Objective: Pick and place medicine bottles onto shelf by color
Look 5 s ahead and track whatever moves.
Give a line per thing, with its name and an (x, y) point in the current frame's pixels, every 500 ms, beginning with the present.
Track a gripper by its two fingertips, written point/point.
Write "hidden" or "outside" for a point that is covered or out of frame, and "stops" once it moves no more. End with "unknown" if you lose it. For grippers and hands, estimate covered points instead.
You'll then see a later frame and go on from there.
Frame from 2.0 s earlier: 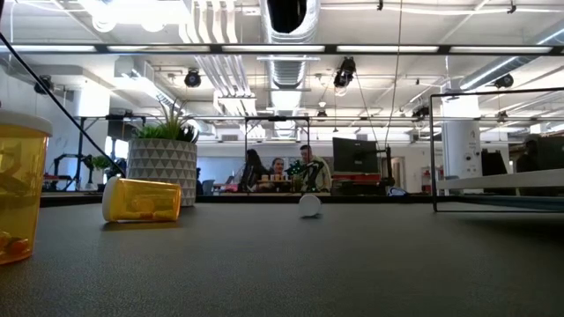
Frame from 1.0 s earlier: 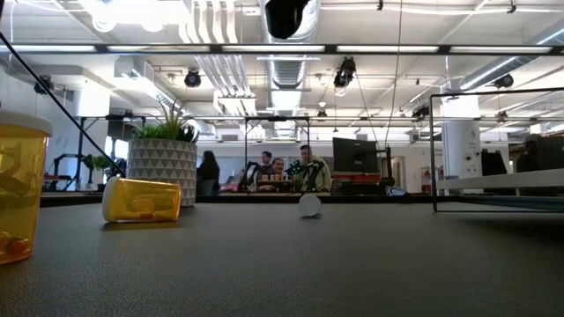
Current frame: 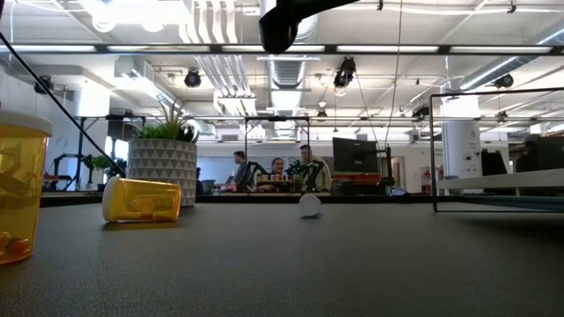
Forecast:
left gripper: (360, 1)/(356, 0) (360, 1)/(356, 0) (360, 1)/(356, 0) (360, 1)/(356, 0) (360, 1)/(356, 0) (309, 32)/(300, 0) (104, 89)/(99, 75) outside outside outside outside

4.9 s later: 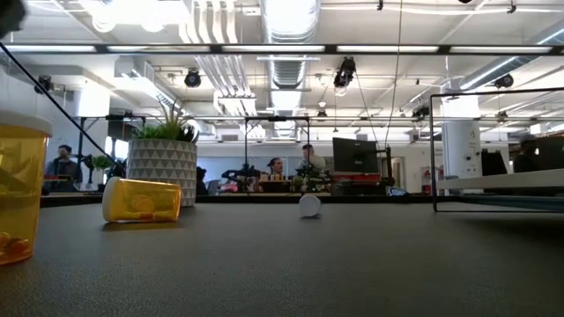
white medicine bottle: hidden (152, 106) (293, 165) (270, 186) (274, 189) (280, 191) (280, 191) (280, 191) (280, 191) (274, 195) (264, 200)
left gripper: outside (142, 85)/(152, 83) (279, 155)/(296, 150) (260, 175)/(276, 175) (263, 178)/(280, 178) (270, 179)/(289, 178) (258, 106)/(273, 92) (244, 54)/(250, 40) (230, 11)/(226, 0) (230, 8)/(225, 0) (227, 17)/(226, 4)
right gripper: (461, 0)/(464, 2) (460, 0)/(464, 2) (456, 0)/(459, 2) (443, 0)/(447, 12) (432, 0)/(437, 17) (427, 0)/(433, 15) (378, 47)/(396, 61) (322, 95)/(346, 107) (268, 141)/(295, 151) (254, 158)/(284, 164) (276, 152)/(300, 156)

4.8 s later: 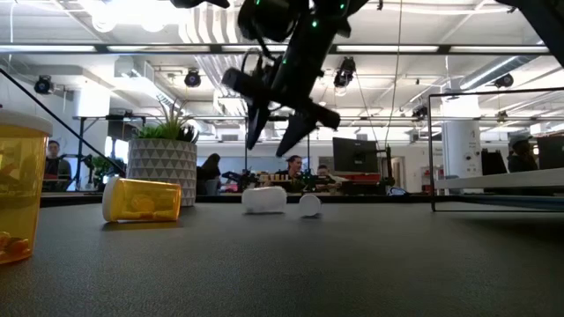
white medicine bottle: (264, 200) (264, 201) (264, 201) (264, 201) (268, 182) (271, 164) (293, 42) (297, 14) (297, 15) (303, 15) (373, 41)
left gripper: (229, 7)/(225, 0) (224, 32)/(228, 9) (249, 134)/(264, 125) (259, 195)/(268, 196) (264, 183)/(272, 185) (268, 171)/(276, 173) (284, 65)/(292, 52) (290, 40)/(297, 24) (291, 41)/(297, 25) (291, 40)/(297, 25) (289, 47)/(294, 33)
right gripper: (248, 149)/(279, 156) (316, 158)/(332, 155) (336, 114)/(346, 117) (348, 107)/(359, 111) (351, 109)/(360, 112) (354, 110)/(362, 114) (319, 3)/(320, 18) (309, 0)/(312, 12) (294, 7)/(307, 19) (301, 6)/(313, 19) (369, 32)/(386, 39)

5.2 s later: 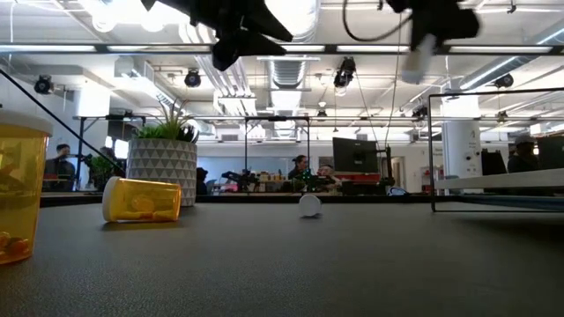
white medicine bottle: (419, 59) (497, 83) (529, 117) (536, 135) (534, 146) (526, 147) stops
left gripper: (286, 52)/(293, 39) (276, 73)/(283, 60) (276, 75)/(282, 61) (276, 74)/(282, 61) (276, 74)/(283, 61) (276, 74)/(283, 61) (276, 74)/(283, 61) (276, 74)/(283, 61) (226, 92)/(246, 85) (141, 106)/(169, 105) (0, 95)/(11, 90)
right gripper: (412, 50)/(433, 53) (489, 79)/(510, 72) (528, 114)/(540, 108) (538, 133)/(546, 126) (536, 144)/(544, 137) (526, 147)/(535, 140) (530, 151)/(539, 143) (529, 152)/(539, 145) (487, 95)/(499, 99) (443, 36)/(455, 52) (437, 31)/(441, 48)

